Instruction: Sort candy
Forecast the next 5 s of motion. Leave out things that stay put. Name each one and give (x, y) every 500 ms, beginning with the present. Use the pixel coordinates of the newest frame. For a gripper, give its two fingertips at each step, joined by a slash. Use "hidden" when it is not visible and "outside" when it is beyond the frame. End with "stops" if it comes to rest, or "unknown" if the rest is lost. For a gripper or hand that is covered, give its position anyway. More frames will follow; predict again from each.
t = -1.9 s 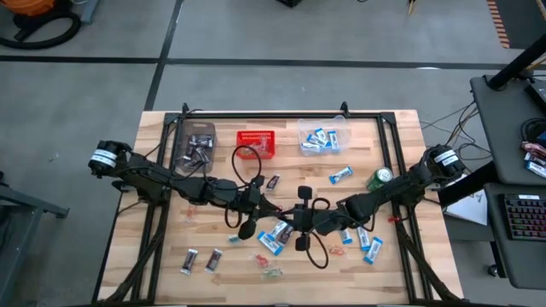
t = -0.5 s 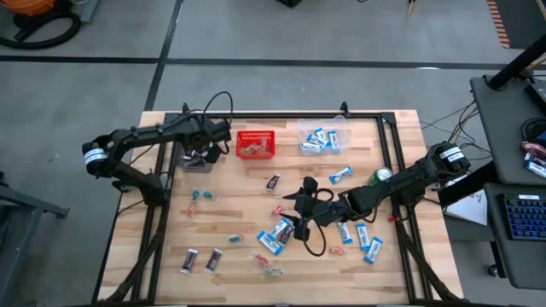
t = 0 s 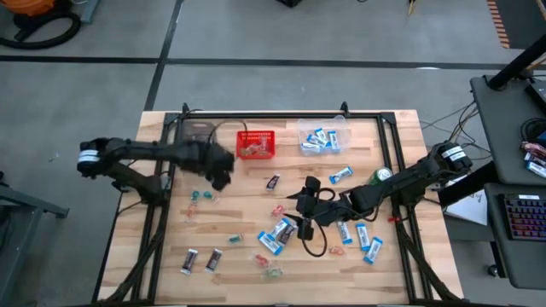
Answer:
green wrapped candy: (209, 196) hidden hidden hidden hidden hidden hidden hidden (253, 145) stops
robot's left gripper: (206, 165)/(212, 171) (207, 199)/(213, 205) (208, 197)/(213, 202) (212, 198)/(216, 202) (219, 200)/(220, 200) (242, 189)/(242, 189) (255, 143)/(255, 143) (250, 139)/(252, 142) (259, 167)/(261, 172) (266, 191)/(267, 196) (273, 187)/(275, 193)
robot's right gripper: (285, 213)/(288, 198) (285, 213)/(287, 198) (284, 214)/(286, 199) (284, 214)/(286, 199) (285, 214)/(287, 200) (286, 215)/(288, 200) (289, 214)/(291, 200) (289, 214)/(292, 200) (320, 237)/(326, 227) (340, 248)/(348, 239) (338, 245)/(346, 236)

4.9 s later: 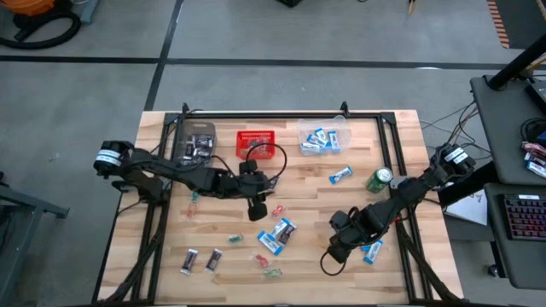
dark brown candy bar: (273, 182) (273, 182) (273, 182) (274, 186) hidden hidden hidden (200, 150) stops
robot's left gripper: (272, 186)/(273, 192) (273, 182)/(276, 193) (271, 181)/(275, 190) (274, 190)/(274, 191) (229, 150)/(230, 151) (191, 137)/(194, 139) (208, 156)/(214, 160) (199, 202)/(206, 207) (185, 211)/(192, 215) (190, 214)/(194, 217) (216, 216)/(216, 216)
robot's right gripper: (340, 248)/(349, 239) (331, 237)/(339, 227) (329, 235)/(337, 225) (328, 235)/(335, 225) (323, 230)/(330, 219) (322, 230)/(329, 219) (319, 222)/(324, 210) (314, 214)/(318, 201) (311, 215)/(315, 202) stops

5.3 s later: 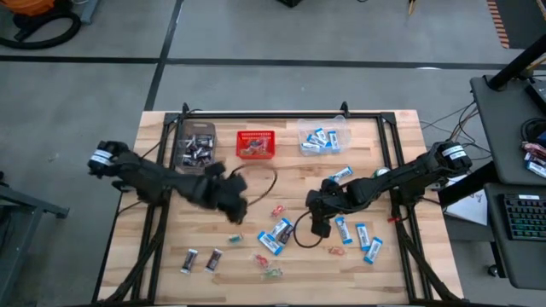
blue and white candy bar: (340, 175) (340, 175) (340, 175) (340, 175) hidden hidden hidden hidden hidden (312, 136) (311, 136)
robot's left gripper: (237, 187)/(237, 187) (252, 136)/(252, 136) (246, 138)/(247, 139) (243, 138)/(246, 142) (258, 152)/(260, 157) (263, 179)/(265, 185) (266, 175)/(268, 181) (269, 175)/(270, 181) (265, 179)/(266, 185) (263, 189)/(264, 196) (260, 191)/(262, 197)
robot's right gripper: (311, 218)/(314, 205) (311, 227)/(313, 214) (309, 227)/(312, 214) (317, 223)/(323, 212) (328, 194)/(337, 185) (337, 186)/(336, 175) (339, 182)/(339, 173) (336, 182)/(336, 181) (305, 185)/(305, 185) (308, 136)/(309, 135) (313, 130)/(318, 126)

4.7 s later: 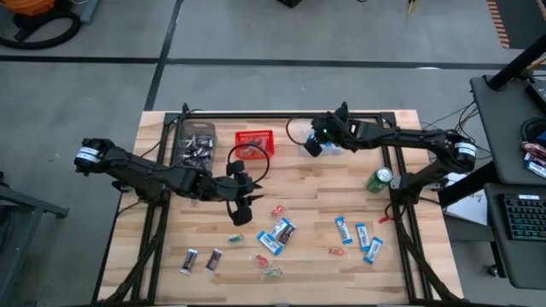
red wrapped candy: (277, 211) (277, 211) (277, 211) (277, 211) (274, 203) (260, 169) (251, 143) stops
robot's left gripper: (262, 189)/(263, 196) (262, 194)/(264, 201) (275, 208)/(276, 214) (276, 208)/(278, 217) (274, 211)/(274, 212) (257, 159)/(257, 159) (248, 142)/(249, 144) (248, 144)/(252, 148) (259, 166)/(261, 172) (258, 206)/(260, 212) (242, 240)/(244, 245)
robot's right gripper: (315, 128)/(316, 127) (307, 139)/(312, 133) (298, 171)/(301, 164) (298, 188)/(301, 180) (299, 195)/(301, 187) (298, 190)/(301, 183) (298, 188)/(301, 181) (296, 190)/(299, 184) (295, 193)/(298, 186) (295, 221)/(296, 214) (318, 236)/(320, 231)

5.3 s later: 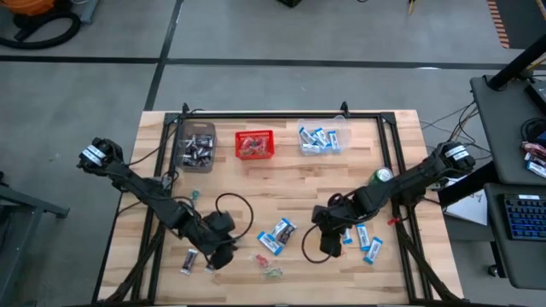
robot's left gripper: (235, 245)/(236, 250) (218, 264)/(219, 269) (211, 270)/(214, 274) (212, 257)/(215, 261) (210, 256)/(217, 263) (211, 258)/(217, 265) (226, 257)/(226, 258) (244, 203)/(244, 203) (216, 147)/(216, 147) (200, 143)/(204, 144) (212, 139)/(219, 143)
robot's right gripper: (322, 241)/(323, 235) (325, 241)/(325, 235) (323, 239)/(324, 234) (323, 238)/(324, 233) (319, 233)/(321, 228) (318, 232)/(319, 227) (311, 232)/(311, 227) (291, 228)/(290, 224) (288, 204)/(287, 200) (295, 195)/(295, 189) (324, 210)/(327, 205)

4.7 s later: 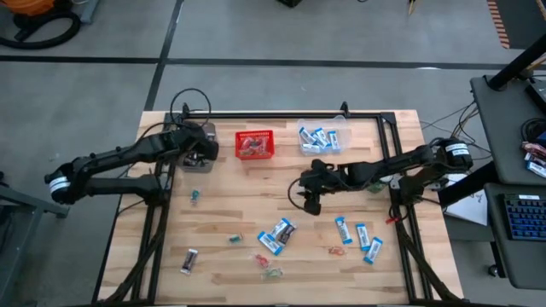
blue and white candy bar: (343, 230) (343, 230) (343, 230) hidden hidden hidden (321, 208) (321, 208) (322, 209) (320, 207) (318, 205)
robot's left gripper: (200, 140)/(207, 142) (227, 146)/(233, 152) (249, 168)/(252, 176) (256, 180)/(259, 187) (257, 187)/(260, 195) (257, 188)/(260, 196) (257, 185)/(261, 193) (259, 187)/(262, 195) (261, 189)/(265, 197) stops
robot's right gripper: (297, 193)/(299, 186) (336, 217)/(341, 212) (346, 231)/(351, 226) (349, 230)/(354, 224) (342, 228)/(346, 222) (324, 218)/(326, 214) (319, 205)/(319, 205) (316, 207)/(316, 207) (317, 212)/(318, 208) (318, 213)/(321, 208) (318, 208)/(321, 204)

